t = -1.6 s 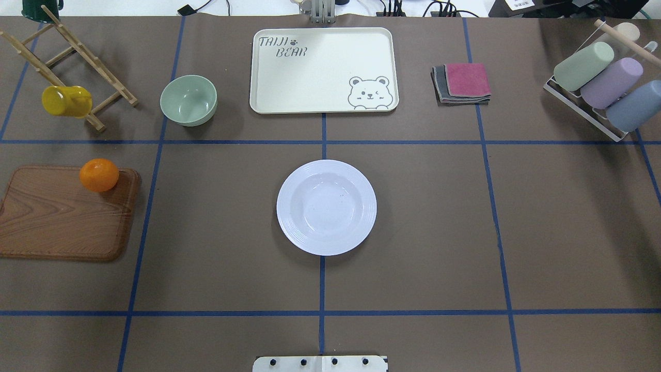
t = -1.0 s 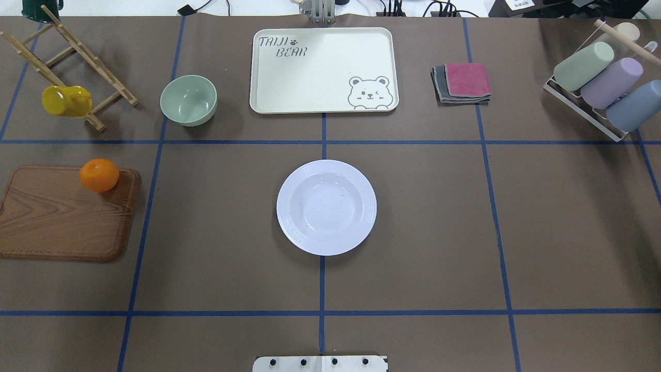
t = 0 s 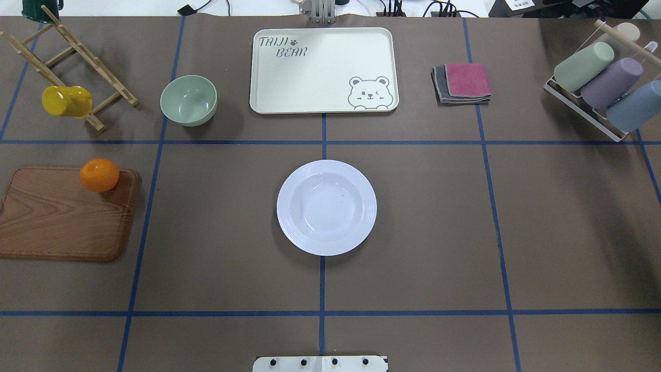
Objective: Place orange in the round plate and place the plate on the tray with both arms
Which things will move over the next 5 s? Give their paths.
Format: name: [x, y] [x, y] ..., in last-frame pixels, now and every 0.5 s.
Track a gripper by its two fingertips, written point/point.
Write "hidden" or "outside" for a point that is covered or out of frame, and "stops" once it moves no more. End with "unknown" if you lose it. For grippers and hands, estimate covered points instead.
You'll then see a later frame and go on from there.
orange: [99, 175] [99, 175] [99, 175] [99, 175] [101, 175] [125, 171] [178, 161] [225, 161] [315, 189] [329, 201] [330, 202]
robot's left gripper: outside [4, 144]/[41, 152] [67, 155]/[104, 160] [81, 166]/[118, 171] [84, 173]/[120, 179] [101, 170]/[130, 176] [168, 153]/[201, 155] [248, 173]/[282, 171] [301, 192]/[334, 189] [314, 204]/[345, 202] [306, 186]/[345, 185]
robot's right gripper: outside [633, 120]/outside [632, 122]/outside [632, 123]/outside [632, 123]/outside [633, 122]/outside [630, 122]/outside [620, 121]/outside [603, 122]/[644, 120] [599, 123]/[640, 122] [591, 120]/[632, 119]

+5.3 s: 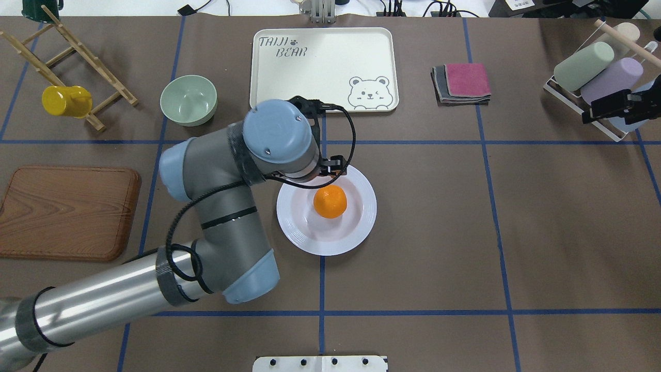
orange: [330, 202] [330, 202] [330, 202] [330, 202] [330, 202] [330, 202] [330, 202] [329, 198] [328, 189] [332, 161] [344, 121]
white round plate: [326, 207] [326, 207] [326, 207] [326, 207] [326, 207] [326, 207] [326, 207] [325, 204] [323, 199] [327, 178] [337, 129]
robot's left gripper: [256, 155]/[298, 158] [103, 99]/[146, 114] outside outside outside outside outside outside outside outside outside
robot's right gripper: [570, 117]/[608, 122] [519, 114]/[547, 136] [450, 143]/[471, 174] [415, 188]/[431, 218] [385, 211]/[397, 242] [362, 227]/[375, 256] [348, 227]/[360, 249] [346, 218]/[355, 238] [350, 215]/[353, 220] [351, 197]/[352, 201] [364, 146]/[365, 150]

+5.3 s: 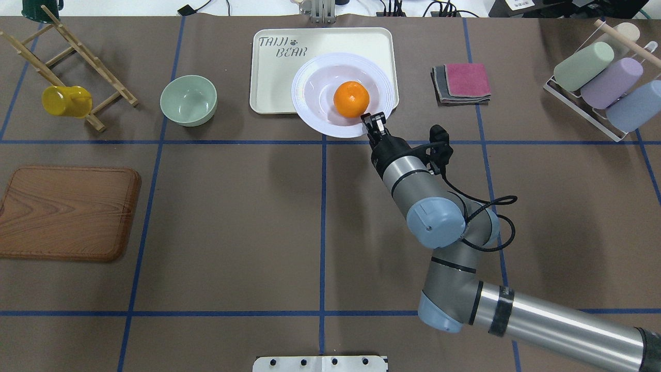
orange: [351, 99] [337, 82] [323, 66] [318, 65] [318, 71] [318, 77] [320, 81] stops
white round plate: [343, 95] [337, 82] [331, 68] stops
robot's right gripper: [365, 117]/[366, 120] [356, 92]/[357, 95] [346, 81]/[348, 85] [338, 78]/[344, 93] [348, 89]/[375, 114] [422, 79]/[462, 88] [557, 62]/[603, 56] outside outside outside outside

